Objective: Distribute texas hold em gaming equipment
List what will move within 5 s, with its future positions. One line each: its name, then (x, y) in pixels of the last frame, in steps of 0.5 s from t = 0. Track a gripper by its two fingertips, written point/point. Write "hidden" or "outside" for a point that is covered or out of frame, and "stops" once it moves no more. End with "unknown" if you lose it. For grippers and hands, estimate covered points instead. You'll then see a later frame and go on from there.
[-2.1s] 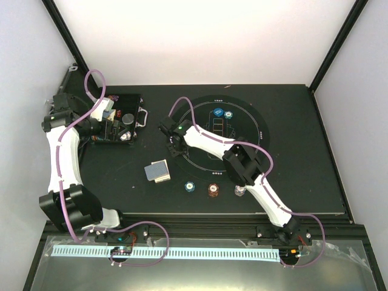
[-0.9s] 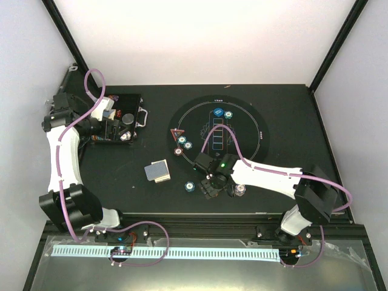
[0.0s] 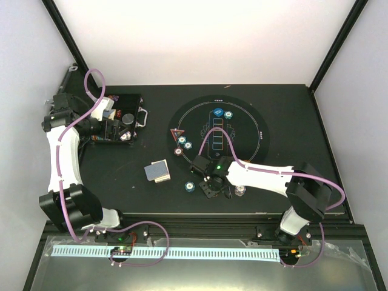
right gripper: (210, 193)/(215, 185) (210, 193)/(215, 185) (210, 193)/(215, 184) (210, 193)/(215, 184) (210, 194)/(215, 185) (210, 194)/(215, 185) (209, 189)/(214, 181) (213, 158)/(219, 151) (221, 117)/(230, 114) (233, 117)/(242, 115) (232, 123)/(241, 119)

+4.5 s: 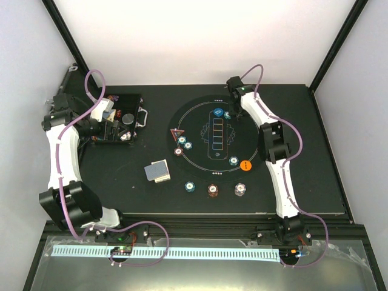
brown poker chip stack: (213, 190) (213, 190) (213, 190) hidden hidden hidden hidden hidden hidden hidden (229, 170)
right gripper: (234, 118)/(242, 115) (231, 125)/(240, 122) (216, 164)/(223, 157) (210, 183)/(216, 175) (210, 188)/(216, 179) (211, 192)/(216, 184) (217, 183)/(223, 175) (226, 174)/(232, 167) (226, 174)/(233, 166) (231, 175)/(238, 167) (234, 185)/(241, 176)

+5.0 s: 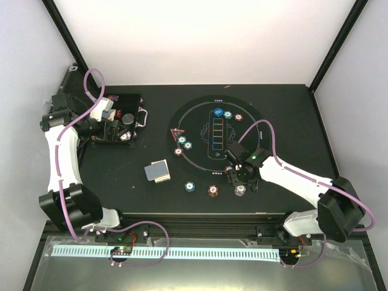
white and purple poker chip stack: (240, 189) (240, 189) hidden hidden hidden hidden (189, 159) stops
right gripper: (234, 185)/(241, 176) (236, 191)/(244, 183) (236, 191)/(243, 185) (235, 185)/(242, 178) (220, 167)/(226, 160) (189, 157)/(195, 151) (186, 162)/(193, 155) (204, 163)/(210, 155) (230, 182)/(238, 174) (236, 191)/(243, 184) (236, 192)/(243, 186)

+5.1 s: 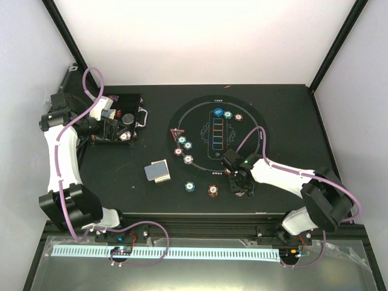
white and purple poker chip stack: (240, 190) hidden hidden hidden (218, 124) stops
right gripper: (236, 192)/(243, 186) (235, 183)/(242, 176) (228, 144)/(235, 138) (213, 123)/(221, 119) (213, 124)/(222, 120) (220, 144)/(229, 138) (231, 175)/(239, 168) (237, 194)/(244, 186) (237, 195)/(244, 187) (236, 194)/(243, 187) (239, 185)/(245, 178)

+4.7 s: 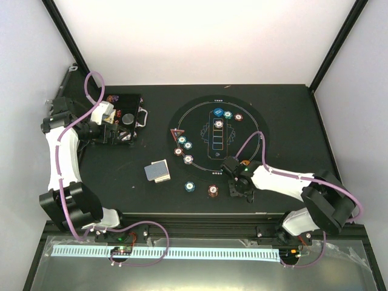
left gripper: (129, 130)/(126, 136) (129, 131)/(126, 137) (130, 131)/(127, 138) (135, 140)/(135, 149) (142, 150)/(146, 163) (149, 157)/(154, 173) (156, 159)/(159, 179) stops
right gripper: (236, 194)/(243, 187) (241, 177)/(247, 170) (245, 160)/(251, 153) (245, 155)/(253, 148) (245, 154)/(253, 147) (239, 160)/(247, 152) (227, 176)/(231, 164) stops

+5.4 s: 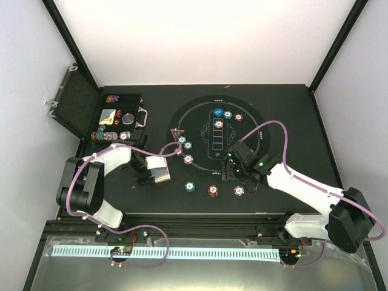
blue-backed card deck: (156, 170) (156, 169) (156, 168) (158, 166) (163, 165) (165, 165) stops
left gripper: (155, 162)/(158, 178) (155, 162)/(158, 176) (155, 160)/(158, 174) (156, 159)/(159, 173) (160, 158)/(162, 172) (163, 158)/(165, 172) (165, 158)/(166, 172) stops
right gripper: (224, 177)/(229, 165) (222, 177)/(227, 165) (215, 174)/(219, 162) (200, 169)/(202, 158) (180, 165)/(181, 157) (173, 164)/(173, 157) (171, 164)/(171, 158) (170, 165)/(170, 160) stops

